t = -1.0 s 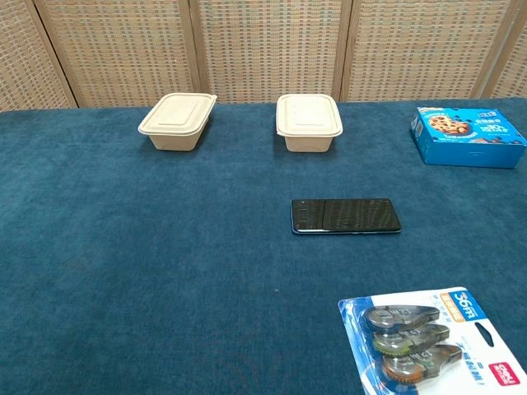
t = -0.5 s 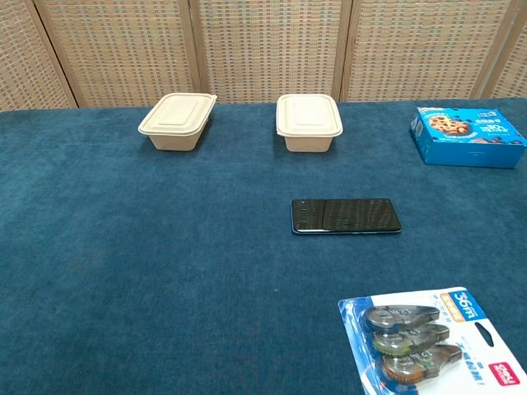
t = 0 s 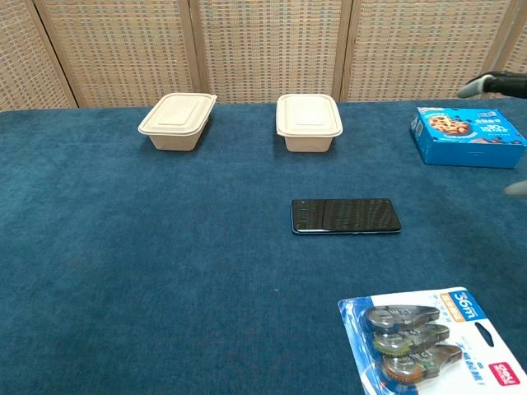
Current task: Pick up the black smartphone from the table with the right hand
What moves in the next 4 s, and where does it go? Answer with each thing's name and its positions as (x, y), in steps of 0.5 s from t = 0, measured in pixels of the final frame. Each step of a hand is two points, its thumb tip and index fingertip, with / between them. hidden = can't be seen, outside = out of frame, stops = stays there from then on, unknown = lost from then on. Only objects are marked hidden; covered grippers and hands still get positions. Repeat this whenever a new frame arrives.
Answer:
black smartphone: (346, 216) (346, 216) (346, 216) (346, 216) (346, 216) (346, 216) (335, 215) (318, 200) (330, 184)
right robot hand: (506, 191)/(459, 95) (370, 204)/(343, 147) (327, 227)/(305, 175) (323, 237)/(305, 189) (324, 237)/(309, 194) (324, 239)/(313, 199) (316, 236)/(303, 194) (302, 211)/(294, 168) (330, 188)/(326, 142)

